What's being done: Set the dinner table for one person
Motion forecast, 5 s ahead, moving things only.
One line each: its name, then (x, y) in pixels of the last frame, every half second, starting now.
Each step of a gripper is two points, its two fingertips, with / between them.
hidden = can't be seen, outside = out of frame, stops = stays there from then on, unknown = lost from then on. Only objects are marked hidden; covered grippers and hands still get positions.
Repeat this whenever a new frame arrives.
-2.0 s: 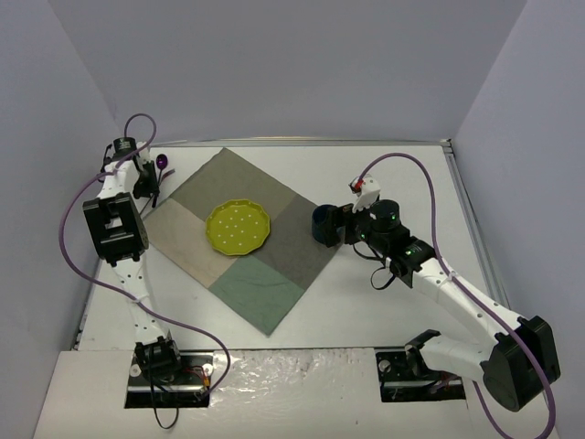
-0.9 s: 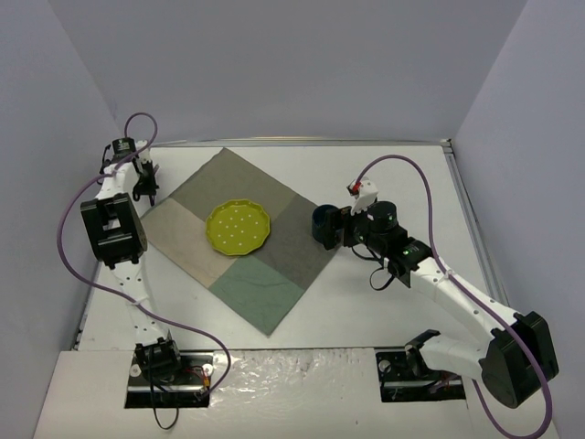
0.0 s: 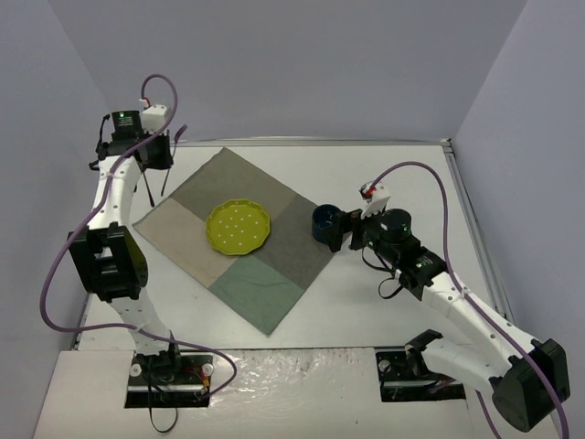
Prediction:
purple fork: (172, 159) (197, 189) (197, 205) (195, 214) (192, 211) (186, 210) stops
robot's left gripper: (171, 163)/(173, 163) (196, 194)/(197, 194) (196, 210)/(197, 210) (194, 217)/(195, 217) (189, 215)/(190, 215) (183, 211)/(188, 213) (165, 208)/(187, 215) (153, 218)/(182, 227) (149, 221)/(179, 231) (143, 219)/(172, 228) (136, 219)/(167, 227)

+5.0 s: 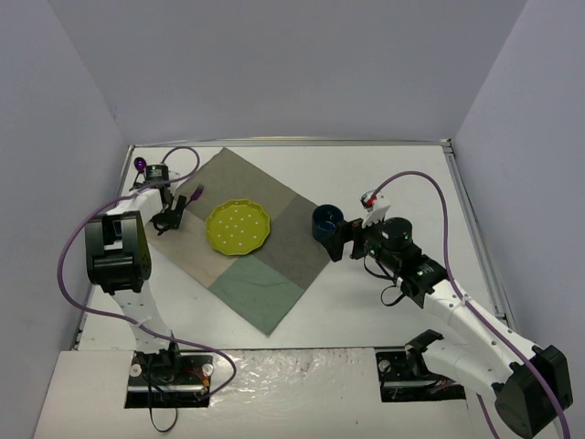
purple spoon: (145, 181) (145, 181) (145, 181) (145, 181) (145, 181) (145, 181) (144, 181) (155, 176) (192, 168) (245, 206) (274, 248)
robot's left gripper: (136, 219)/(167, 227) (134, 218)/(165, 224) (126, 199)/(157, 192) (138, 199)/(160, 189) (142, 194)/(154, 189) (143, 188)/(148, 185) (146, 186)/(147, 185) (141, 177)/(143, 176) (167, 156)/(168, 156) (246, 208)/(247, 208) (275, 257)/(276, 257)
robot's right gripper: (322, 240)/(350, 229) (322, 240)/(350, 230) (321, 241)/(349, 230) (320, 244)/(348, 234) (320, 245)/(348, 235) (321, 246)/(348, 237) (320, 245)/(348, 236) (320, 245)/(348, 236) (326, 240)/(354, 231) (347, 224)/(381, 214) (351, 225)/(385, 216)

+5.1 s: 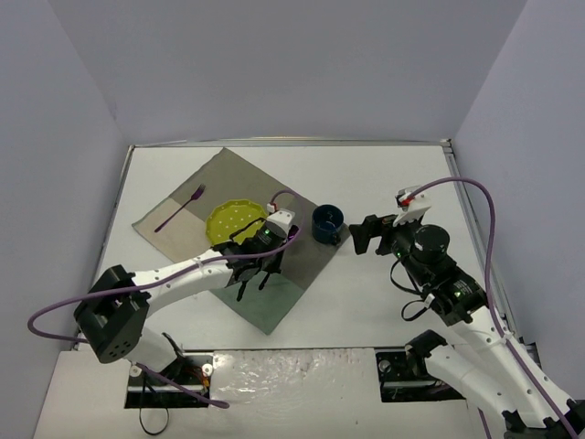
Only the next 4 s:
purple spoon: (279, 256) (286, 267) (286, 272) stops
robot's left gripper: (277, 258)/(278, 258) (283, 269)/(285, 269) (282, 274)/(283, 275) (284, 276)/(286, 277) (260, 244)/(291, 257) (151, 220)/(196, 217) (72, 254)/(119, 237) (71, 257)/(119, 241) (69, 259)/(118, 243)
robot's right gripper: (350, 225)/(385, 216) (349, 226)/(383, 217) (348, 226)/(382, 217) (347, 227)/(381, 218) (356, 218)/(392, 210) (411, 202)/(456, 204) (437, 213)/(484, 220) stops

